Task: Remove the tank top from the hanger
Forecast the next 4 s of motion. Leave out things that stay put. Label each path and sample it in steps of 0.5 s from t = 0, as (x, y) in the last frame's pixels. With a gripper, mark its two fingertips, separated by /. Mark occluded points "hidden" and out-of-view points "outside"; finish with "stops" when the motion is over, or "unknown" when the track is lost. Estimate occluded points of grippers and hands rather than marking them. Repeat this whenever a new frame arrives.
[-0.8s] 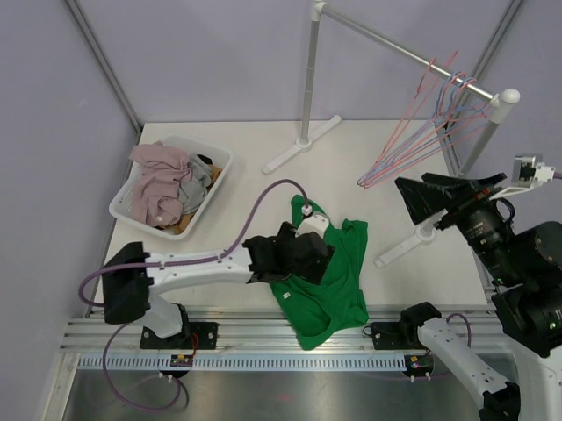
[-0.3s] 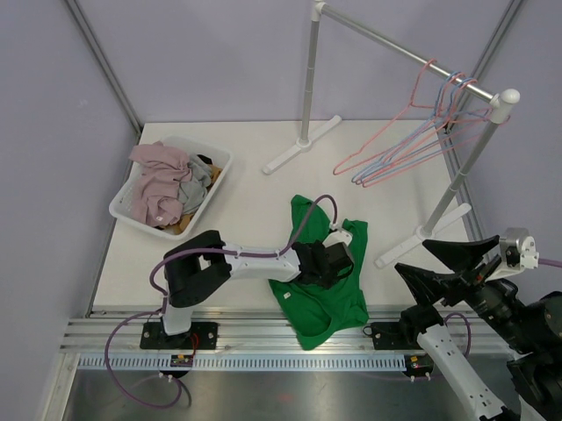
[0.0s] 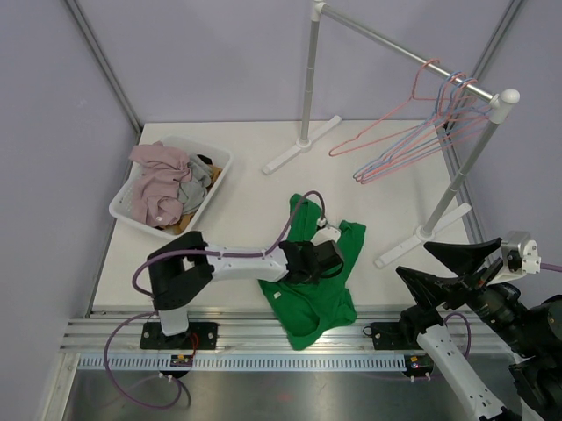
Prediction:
green tank top: (314, 275) (253, 218) (191, 185) (166, 185) (172, 191) (166, 187) stops
robot's left gripper: (310, 269)/(310, 269) (253, 192)/(253, 192) (150, 120)/(150, 120) (149, 144)/(149, 144) (189, 177)/(189, 177) (158, 146)/(186, 130) (130, 191)/(167, 178) (122, 238)/(160, 228) (129, 254)/(166, 249)
robot's right gripper: (399, 264)/(425, 241) (401, 267)/(427, 244) (396, 263)/(421, 241) (380, 254)/(402, 234) (379, 259)/(400, 238) (387, 246)/(413, 231) (405, 212)/(442, 213) (418, 216)/(458, 219) (424, 232)/(464, 234)

